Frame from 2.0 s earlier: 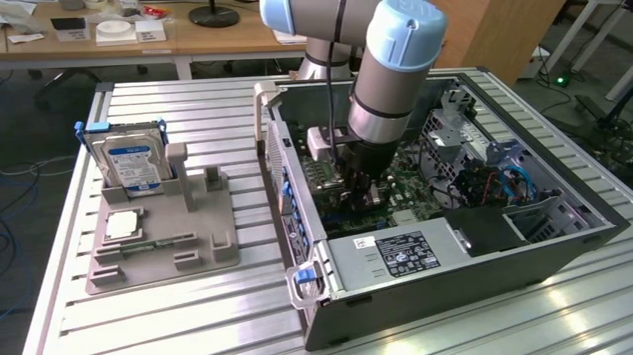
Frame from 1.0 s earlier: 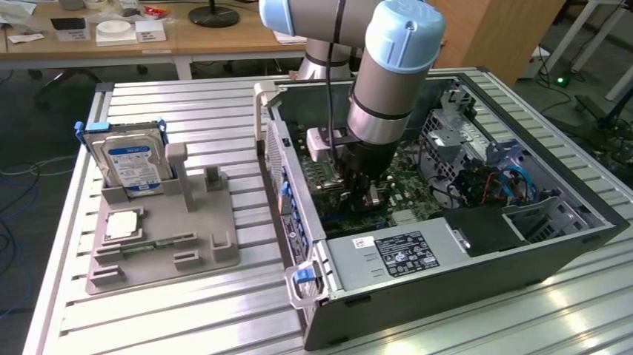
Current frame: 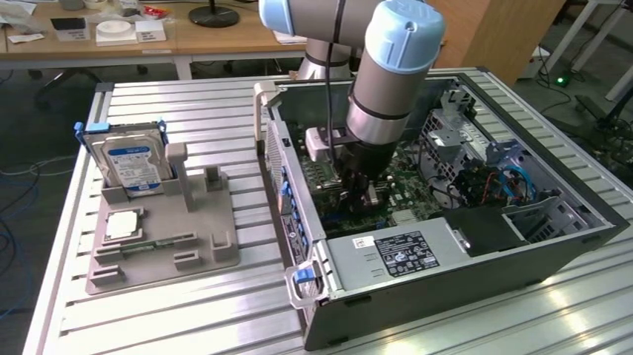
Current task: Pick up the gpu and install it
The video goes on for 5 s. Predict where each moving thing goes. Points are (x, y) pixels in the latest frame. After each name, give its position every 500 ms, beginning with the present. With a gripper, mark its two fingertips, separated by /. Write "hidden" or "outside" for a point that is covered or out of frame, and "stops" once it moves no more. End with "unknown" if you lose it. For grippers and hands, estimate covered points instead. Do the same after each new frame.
gripper: (345, 203)/(349, 214) (347, 197)/(351, 208) (349, 188)/(354, 200) (351, 182)/(356, 194) (352, 186)/(354, 190) (353, 188)/(353, 188) (353, 188)/(353, 188) (353, 188)/(353, 188) (353, 188)/(353, 188) (350, 189)/(350, 189) (344, 190)/(344, 190)

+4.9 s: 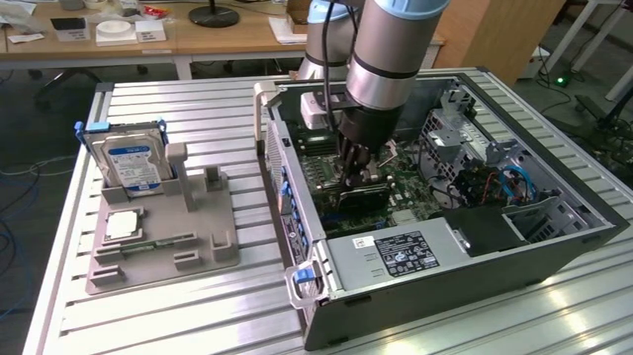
gripper: (345, 190)/(345, 190) (340, 188)/(340, 189) (340, 184)/(340, 184) (335, 183)/(335, 183) (325, 185)/(325, 185) (318, 186)/(318, 186) (315, 186)/(315, 186) (310, 187)/(310, 187) (309, 188)/(309, 188) stops

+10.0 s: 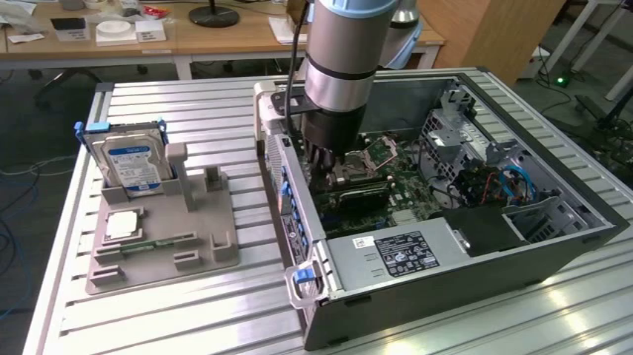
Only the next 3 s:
gripper: (316, 193)/(316, 193) (321, 192)/(321, 192) (331, 190)/(331, 190) (343, 188)/(343, 188) (353, 186)/(353, 186) stops

